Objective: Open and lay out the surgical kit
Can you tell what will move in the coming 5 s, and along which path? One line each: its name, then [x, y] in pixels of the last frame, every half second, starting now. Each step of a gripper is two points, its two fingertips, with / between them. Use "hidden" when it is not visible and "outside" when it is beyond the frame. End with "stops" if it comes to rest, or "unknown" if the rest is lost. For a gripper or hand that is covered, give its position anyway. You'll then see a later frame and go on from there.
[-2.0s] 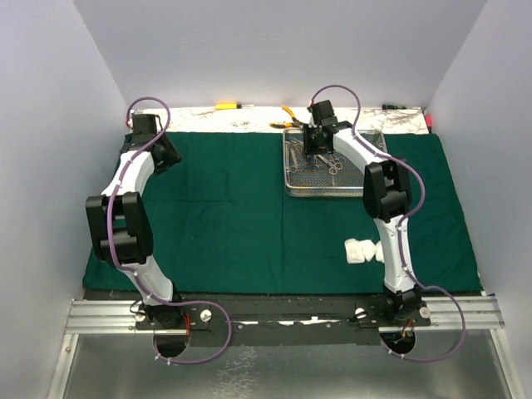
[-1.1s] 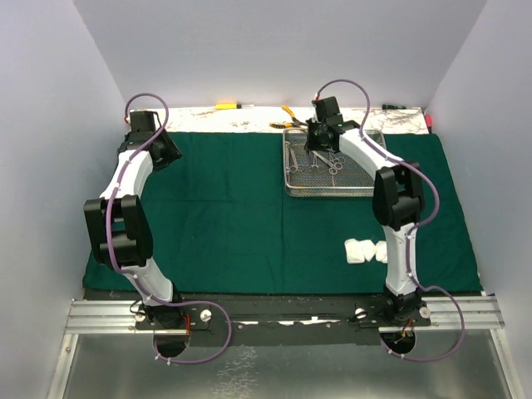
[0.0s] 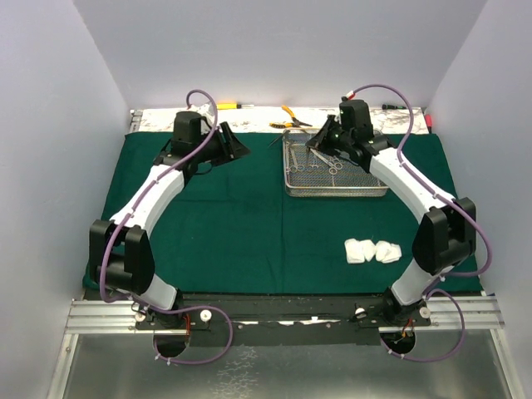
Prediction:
steel tweezers: [308, 153] [296, 155] [293, 159] [299, 149] [300, 145] [301, 141] [321, 211] [320, 240] [319, 243] stops
robot's left gripper: [239, 155]/[249, 151] [289, 170]/[300, 169] [300, 174]/[300, 174] [305, 169]/[305, 169] [309, 159]/[309, 159] [308, 162]/[310, 161] [266, 200]/[278, 200] [243, 201]/[257, 200] [233, 205]/[248, 203] [231, 204]/[246, 202] [231, 193]/[246, 190]
robot's right gripper: [308, 145]/[308, 145] [297, 147]/[297, 147] [294, 153]/[294, 153] [302, 147]/[312, 154] [299, 139]/[302, 140] [297, 140]/[297, 140] [320, 207]/[320, 207] [320, 243]/[320, 243] [320, 246]/[320, 246] [317, 244]/[324, 245] [302, 202]/[314, 204]

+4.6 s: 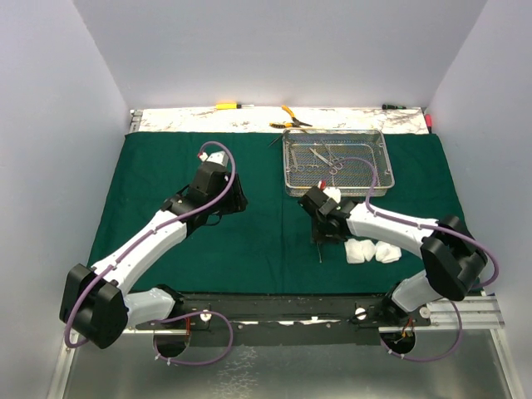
steel tweezers: [281, 137] [281, 137] [281, 137] [281, 137] [281, 137] [281, 136] [282, 123] [270, 115] [259, 143] [263, 149] [266, 161]
robot's left gripper: [230, 203]/[246, 201] [231, 189]/[246, 187] [225, 178]/[238, 173] [221, 169]/[233, 163] [218, 166]/[230, 160] [218, 166]/[229, 160] [217, 161]/[229, 155] [224, 131]/[237, 128] [243, 143]/[251, 140] [254, 160]/[255, 159] [255, 170]/[255, 170]
robot's right gripper: [316, 240]/[324, 240] [298, 185]/[311, 187] [285, 132]/[303, 139] [282, 131]/[294, 135] [283, 126]/[288, 128] [285, 128]/[285, 128] [290, 110]/[290, 110] [277, 101]/[277, 101] [265, 128]/[265, 128] [270, 126]/[270, 126] [270, 136]/[276, 134]

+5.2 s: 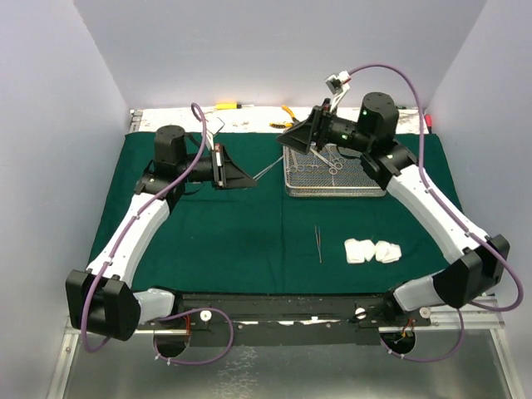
steel tweezers: [268, 169] [279, 191] [282, 196] [282, 199] [280, 202] [284, 207] [300, 225] [307, 239] [306, 241] stops
robot's left gripper: [257, 182]/[257, 182] [269, 202]/[269, 202] [270, 207]/[270, 207] [270, 207]/[270, 207] [269, 205]/[272, 205] [235, 176]/[246, 173] [214, 192]/[227, 184] [214, 200]/[227, 193] stops
robot's right gripper: [277, 139]/[286, 132] [277, 188]/[280, 168] [278, 203]/[279, 187] [274, 201]/[274, 196] [276, 201]/[276, 201] [288, 209]/[288, 209] [306, 233]/[306, 233] [307, 237]/[307, 237] [305, 241]/[305, 241] [301, 240]/[308, 241] [291, 200]/[305, 201]

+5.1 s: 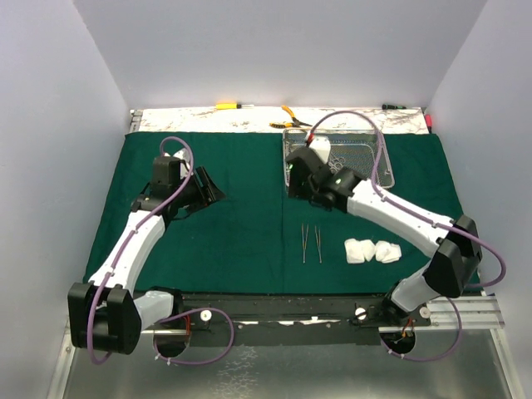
steel tweezers: [289, 155] [289, 155] [289, 155] [289, 155] [289, 155] [289, 155] [289, 155] [290, 155] [292, 154] [294, 156] [284, 183]
robot's left gripper: [210, 202]/[224, 195] [211, 192]/[224, 185] [217, 177]/[229, 170] [225, 175]/[235, 169] [226, 176]/[236, 170] [228, 176]/[237, 169] [227, 177]/[237, 171] [228, 180]/[237, 173] [228, 179]/[237, 173] [227, 171]/[236, 165] [224, 178]/[233, 172]
robot's right gripper: [294, 186]/[308, 187] [300, 131]/[312, 134] [283, 134]/[293, 135] [282, 140]/[289, 139] [286, 136]/[286, 136] [290, 135]/[292, 135] [297, 141]/[298, 141] [294, 154]/[298, 154] [297, 154]/[297, 154] [301, 151]/[301, 151] [296, 167]/[296, 167]

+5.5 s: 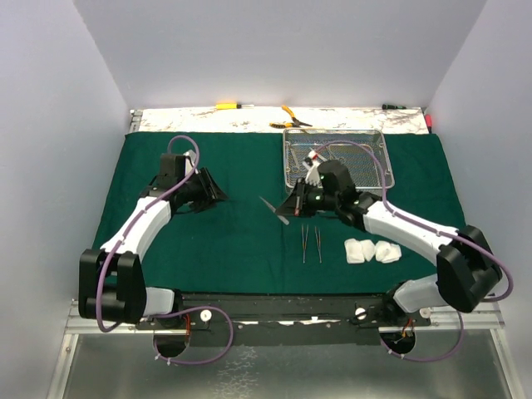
steel tweezers: [274, 210] [287, 236] [290, 242] stops
robot's left gripper: [217, 203]/[227, 197] [212, 212]/[223, 207] [211, 214]/[222, 209] [211, 215]/[222, 210] [211, 214]/[222, 209] [214, 193]/[225, 188] [221, 178]/[230, 172] [225, 175]/[233, 168] stops
robot's right gripper: [276, 212]/[276, 212] [284, 243]/[284, 243] [292, 239]/[292, 239] [290, 245]/[290, 245] [280, 221]/[296, 223] [323, 156]/[337, 160] [310, 156]/[322, 157] [297, 158]/[303, 158] [285, 160]/[287, 161] [283, 158]/[287, 158] [285, 156]/[285, 156]

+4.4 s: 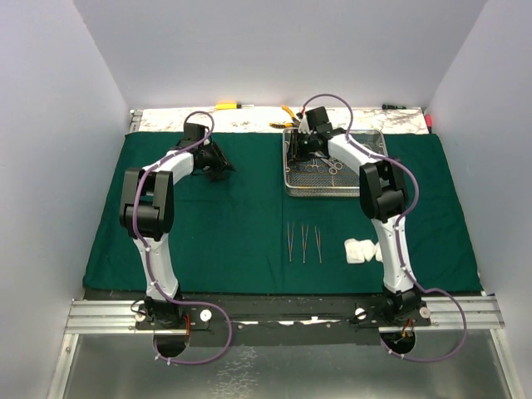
short steel tweezers: [290, 159] [287, 159] [290, 160] [302, 144] [286, 151] [270, 158] [261, 195] hidden hidden hidden hidden
robot's left gripper: [226, 175]/[234, 169] [226, 176]/[234, 170] [228, 174]/[235, 169] [229, 168]/[237, 163] [232, 152]/[240, 147] [204, 166]/[213, 161] [200, 193]/[210, 188] [199, 201]/[209, 195] [196, 204]/[206, 199] stops
robot's right gripper: [284, 161]/[288, 161] [285, 157]/[285, 157] [290, 155]/[290, 155] [300, 137]/[300, 137] [291, 141]/[291, 141] [270, 155]/[270, 155] [260, 195]/[260, 195] [256, 220]/[256, 220] [272, 238]/[272, 238] [277, 241]/[277, 241] [273, 240]/[280, 240]

